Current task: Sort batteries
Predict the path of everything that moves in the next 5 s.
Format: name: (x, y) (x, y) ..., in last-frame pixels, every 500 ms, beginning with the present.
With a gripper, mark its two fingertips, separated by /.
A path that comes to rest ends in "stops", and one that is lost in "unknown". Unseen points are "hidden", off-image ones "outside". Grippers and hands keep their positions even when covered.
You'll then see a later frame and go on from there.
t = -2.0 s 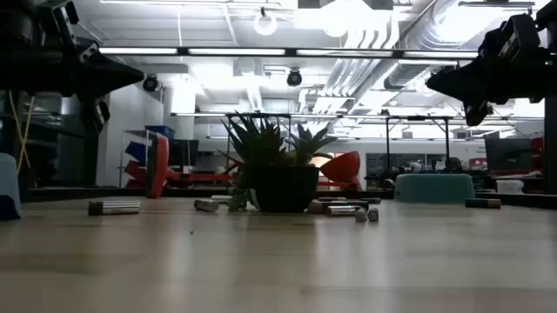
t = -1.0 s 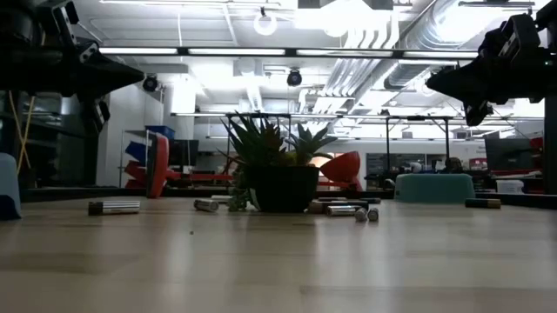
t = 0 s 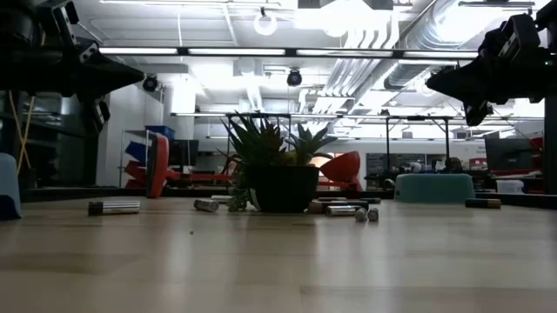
robot's left gripper: (143, 77)/(143, 77) (143, 77)/(143, 77) (143, 77)/(143, 77) (143, 77)/(143, 77) (143, 77)/(143, 77) (143, 77)/(143, 77) (143, 77)/(143, 77) (143, 77)/(143, 77) (143, 77)/(143, 77) (148, 52)/(148, 52) (179, 50)/(179, 50)
robot's right gripper: (428, 85)/(428, 85) (428, 85)/(428, 85) (428, 85)/(428, 85) (428, 85)/(428, 85) (428, 85)/(428, 85) (428, 85)/(428, 85) (426, 81)/(426, 81) outside (405, 96)/(405, 96) (394, 120)/(404, 123) (419, 163)/(419, 163)

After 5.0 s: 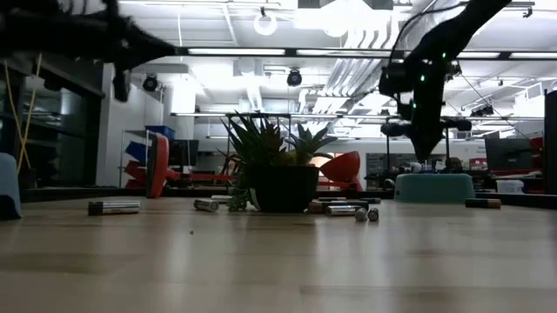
green plastic basket: (434, 189) (434, 189) (429, 189) (424, 190) (420, 190) (421, 187) (420, 173) (412, 184) (409, 189) stops
robot's left gripper: (179, 50)/(179, 50) (260, 47)/(260, 47) (302, 95)/(302, 95) (366, 134)/(366, 134) (377, 182)/(377, 182) (390, 201)/(390, 201) (381, 201)/(381, 201) (330, 154)/(330, 154) (304, 31)/(304, 31) outside outside
robot's right gripper: (419, 163)/(419, 163) (430, 180)/(430, 180) (405, 170)/(405, 170) (438, 127)/(438, 127) (490, 176)/(490, 176) (447, 185)/(447, 185) (402, 120)/(402, 120) (422, 104)/(422, 104) (470, 162)/(472, 162) (465, 189)/(481, 189) (482, 215)/(494, 211)

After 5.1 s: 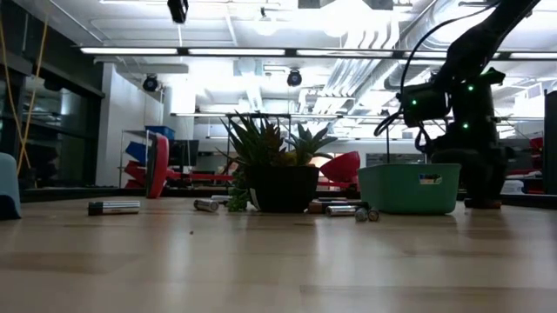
green plastic basket: (409, 189) (409, 189) (409, 189) (408, 189) (407, 189) (412, 189) (418, 189) (418, 189) (418, 189) (421, 189) (423, 189)
black and copper battery: (483, 203) (456, 170) hidden hidden hidden hidden hidden hidden hidden hidden hidden
black and copper battery: (332, 200) (332, 200) (332, 200) (332, 200) (332, 200) (339, 173) (347, 138) hidden hidden hidden hidden
black and copper battery: (350, 206) (350, 206) (350, 206) (350, 206) (350, 206) (350, 206) (350, 206) (350, 206) (350, 206) (350, 206) (354, 172)
robot's right gripper: (484, 218)/(494, 214) (440, 161)/(441, 161) (394, 153)/(403, 159) (336, 130)/(349, 143) (322, 182)/(322, 182) (333, 211)/(330, 209) (347, 139)/(347, 139) (411, 162)/(417, 165) (341, 101)/(347, 118) (347, 200)/(343, 198) (346, 204)/(346, 203)

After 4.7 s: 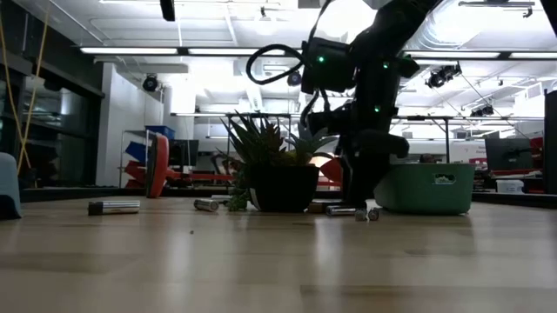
black and copper battery: (350, 206) (357, 150) hidden hidden hidden hidden hidden hidden hidden hidden hidden
black and copper battery: (326, 208) (326, 208) (326, 208) (326, 208) (327, 208) (350, 167) hidden hidden hidden hidden hidden
silver and black battery: (372, 215) (372, 215) (372, 215) (372, 215) (375, 215) (384, 215) (390, 215) stops
robot's left gripper: outside outside outside outside outside outside outside outside (197, 89)/(197, 79) outside outside
robot's right gripper: (351, 214)/(346, 210) (342, 153)/(342, 153) (414, 165)/(419, 166) (344, 125)/(344, 135) (327, 214)/(329, 212) (338, 184)/(338, 184) (417, 161)/(419, 161) (401, 148)/(411, 151) (386, 127)/(395, 132) (349, 107)/(355, 118) (331, 115)/(331, 115)

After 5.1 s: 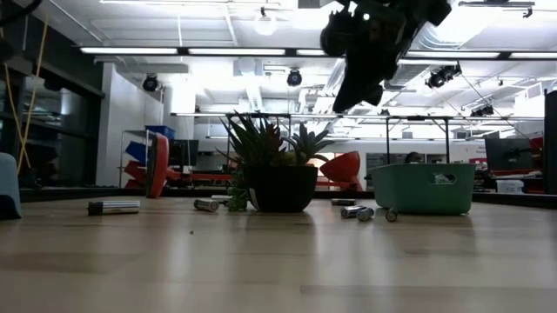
blue plastic basket: (5, 187) (17, 185) (111, 193) (145, 195) (143, 186) (125, 147) (164, 152) (202, 156) (227, 159) (200, 162) (70, 183)
robot's left gripper: outside outside (110, 216)/(110, 216) (136, 170)/(136, 170) (138, 196)/(138, 196) (129, 214)/(129, 214) (94, 150)/(94, 150) (101, 52)/(101, 52) (98, 9)/(98, 9) (133, 38)/(133, 38) (40, 40)/(40, 40)
robot's right gripper: (335, 111)/(335, 111) (359, 73)/(359, 73) (402, 57)/(402, 57) (341, 248)/(341, 248) (248, 222)/(248, 222) (203, 91)/(203, 91) (197, 64)/(197, 64) (213, 89)/(213, 89) (180, 22)/(180, 22) (227, 139)/(227, 139) (178, 87)/(178, 87)

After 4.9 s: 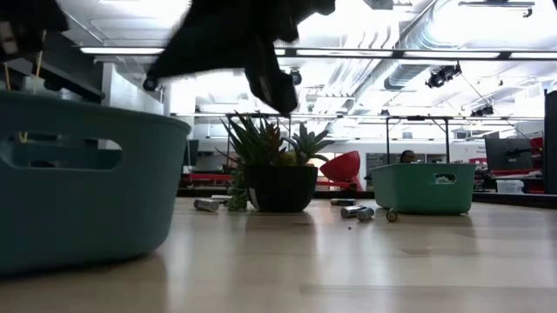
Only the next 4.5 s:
blue plastic basket: (70, 183) (70, 183) (70, 183) (70, 183) (70, 183) (70, 183) (76, 183) (82, 183) stops
silver and black battery: (206, 205) (206, 205) (206, 205) (206, 205) (206, 205) (206, 205) (206, 205) (207, 205) (190, 195) hidden
robot's left gripper: (62, 27)/(62, 27) (87, 129)/(88, 125) (124, 165)/(137, 158) (100, 225)/(107, 230) (118, 132)/(119, 130) (48, 95)/(24, 63) (183, 135)/(183, 119) (215, 194)/(192, 206) (187, 215)/(184, 215) (172, 83)/(170, 80)
robot's right gripper: (157, 75)/(157, 75) (243, 65)/(243, 65) (350, 39)/(350, 39) (363, 37)/(363, 37) (376, 44)/(376, 44) (386, 52)/(386, 52) (390, 54)/(390, 54) stops

